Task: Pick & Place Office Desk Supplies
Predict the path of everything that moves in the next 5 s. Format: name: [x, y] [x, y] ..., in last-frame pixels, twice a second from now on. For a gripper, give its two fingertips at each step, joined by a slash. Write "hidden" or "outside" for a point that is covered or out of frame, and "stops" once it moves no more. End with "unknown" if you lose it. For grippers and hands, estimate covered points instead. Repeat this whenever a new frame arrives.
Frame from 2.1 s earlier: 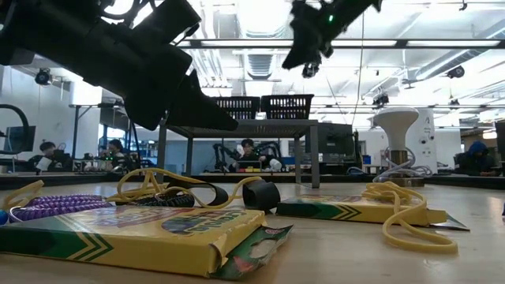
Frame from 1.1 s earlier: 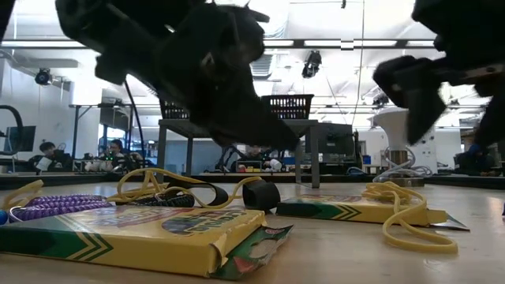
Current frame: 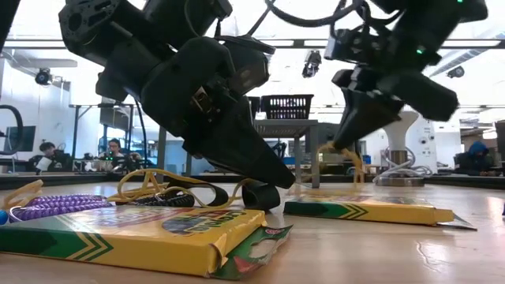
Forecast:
yellow and green crayon box: [372, 210] [372, 210] [372, 210] [356, 208] [337, 207] [335, 207] [333, 206] [316, 195] [296, 156] [283, 136] [288, 148]
long yellow rubber band: [331, 171] [335, 193] [339, 196] [338, 195] [336, 194] [335, 193] [335, 193] [334, 194] [309, 196] stops
curled black strap: [260, 195] [260, 195] [260, 195] [255, 196] [250, 198] [249, 197] [245, 198] [234, 200] [237, 200] [246, 199] [252, 197]
robot's left gripper: [290, 185]/[290, 184] [289, 186]/[289, 185] [308, 163]/[310, 161] [299, 190]/[299, 189] [299, 190]/[299, 190] [293, 178]/[293, 177] [252, 199]/[252, 199] [246, 204]/[246, 204] [251, 200]/[251, 200] [257, 194]/[257, 194] [267, 180]/[267, 180]
robot's right gripper: [337, 147]/[337, 147] [324, 134]/[323, 133] [460, 167]/[409, 169] [434, 206]/[388, 186] [384, 196]/[353, 173] [370, 159]/[343, 142] [435, 218]/[389, 204] [369, 206]/[342, 191] [331, 151]/[314, 141] [313, 123]/[295, 110] [325, 129]/[294, 109]

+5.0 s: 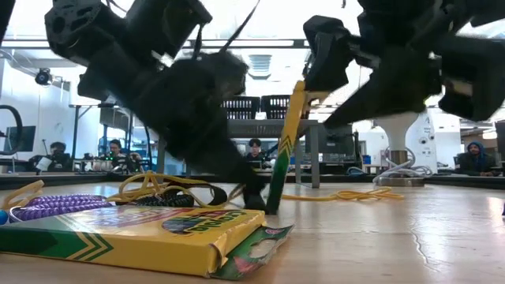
yellow and green crayon box: [287, 148] [305, 151] [294, 159] [308, 183] [317, 198] [317, 198] [315, 189] [312, 181] [296, 149] [289, 106] [267, 90]
green-edged crayon box: hidden hidden hidden hidden hidden hidden hidden [493, 207] [478, 204] stops
robot's left gripper: [265, 184]/[265, 183] [261, 188]/[261, 188] [245, 118]/[245, 118] [261, 138]/[259, 134] [283, 129]/[274, 117] [277, 150]/[276, 141] [287, 191]/[285, 186] [290, 192]/[289, 187] [280, 107]/[278, 96] [252, 85]/[248, 70] [262, 105]/[253, 76]
robot's right gripper: [324, 127]/[294, 108] [326, 120]/[291, 95] [314, 113]/[285, 88] [313, 113]/[284, 87] [388, 153]/[348, 139] [380, 194]/[341, 166] [343, 197]/[317, 162] [335, 189]/[317, 163] [311, 144]/[310, 141] [302, 102]/[300, 98] [283, 84]/[280, 79]

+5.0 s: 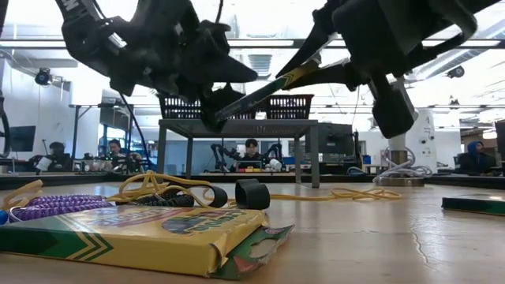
yellow and green crayon box: [267, 90] [261, 82] [260, 85] [255, 98] [248, 93] [245, 89] [247, 85] [238, 51] [238, 84] [239, 99] [238, 104]
robot's left gripper: [262, 105]/[253, 76] [262, 88]/[249, 64] [258, 76]/[254, 71] [256, 89]/[256, 87] [239, 81]/[239, 81] [241, 79]/[240, 79] [236, 82]/[234, 81] [193, 87]/[191, 76] stops
robot's right gripper: [283, 84]/[280, 79] [278, 81]/[275, 76] [273, 83]/[265, 68] [326, 102]/[305, 74] [298, 39]/[291, 45] [257, 71]/[255, 74] [251, 85]/[250, 85] [242, 27]/[242, 28] [240, 90]/[241, 90] [241, 97]/[241, 98] [238, 96]/[241, 95]

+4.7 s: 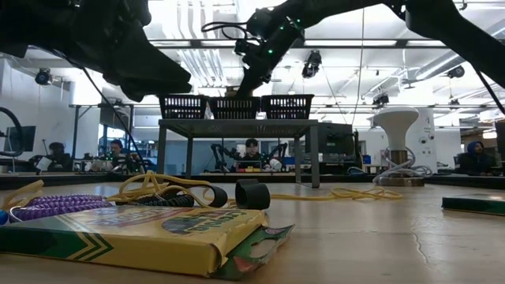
purple spiral band: [66, 202] [66, 202] [66, 202] [66, 202] [66, 202] [66, 202] [66, 202] [66, 202] [74, 201] [112, 140] [152, 49]
robot's left gripper: [191, 88]/[189, 78] [191, 89]/[189, 79] [190, 89]/[188, 79] [190, 84]/[188, 74] [246, 96]/[249, 93] [239, 149]/[244, 149] [102, 127]/[87, 114] [95, 182]/[85, 175] [90, 206]/[78, 207] [121, 123]/[119, 123] [173, 47]/[174, 47]
robot's right gripper: [238, 95]/[239, 96] [235, 92]/[238, 91] [231, 63]/[233, 62] [267, 42]/[266, 42] [350, 95]/[346, 96] [328, 107]/[319, 108] [287, 143]/[280, 135] [290, 130]/[285, 125] [295, 132]/[290, 128] [296, 134]/[291, 130] [292, 130]/[287, 125]

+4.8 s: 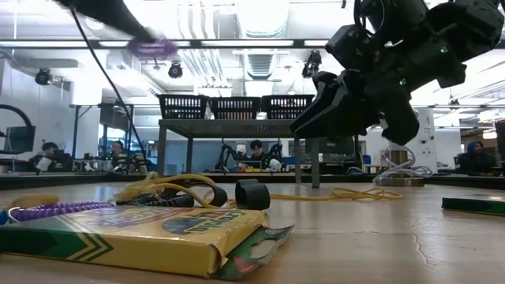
long yellow rubber band: [309, 196] [309, 196] [309, 196] [309, 196] [309, 196] [309, 196] [309, 196] [309, 196] [309, 196] [265, 133] [290, 53]
robot's left gripper: [158, 39]/[158, 40] [177, 82]/[178, 82] [181, 104]/[189, 102] [147, 96]/[153, 95] [169, 107]/[170, 107] [157, 89]/[158, 88] [163, 65]/[163, 64] [183, 87]/[183, 87] [225, 120]/[225, 120] [223, 124]/[223, 124] [223, 125]/[223, 125]
robot's right gripper: [296, 135]/[291, 129] [288, 126]/[284, 121] [289, 128]/[285, 123] [291, 131]/[287, 126] [291, 131]/[287, 126] [289, 127]/[285, 124] [281, 112]/[275, 114] [313, 166]/[304, 165] [311, 208]/[308, 205] [259, 107]/[259, 107] [277, 22]/[277, 22]

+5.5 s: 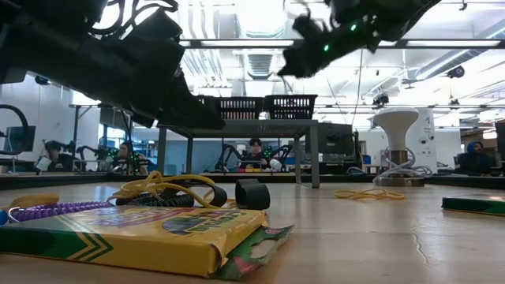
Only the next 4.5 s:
curled black strap: [252, 195] [252, 195] [252, 195] [252, 195] [252, 195] [249, 190] [234, 165] [241, 145] [248, 126] [256, 106]
robot's left gripper: [223, 126]/[223, 126] [222, 128]/[222, 128] [222, 128]/[222, 128] [226, 121]/[227, 120] [225, 125]/[225, 125] [222, 131]/[222, 131] [222, 133]/[222, 133] [237, 117]/[247, 111] [260, 119]/[269, 108] [259, 121]/[260, 121]
robot's right gripper: [277, 75]/[277, 75] [283, 86]/[285, 86] [301, 71]/[302, 72] [351, 122]/[345, 125] [312, 136]/[295, 136] [252, 184]/[242, 187] [240, 166]/[239, 166] [267, 101]/[267, 101] [263, 107]/[263, 107] [263, 108]/[263, 108]

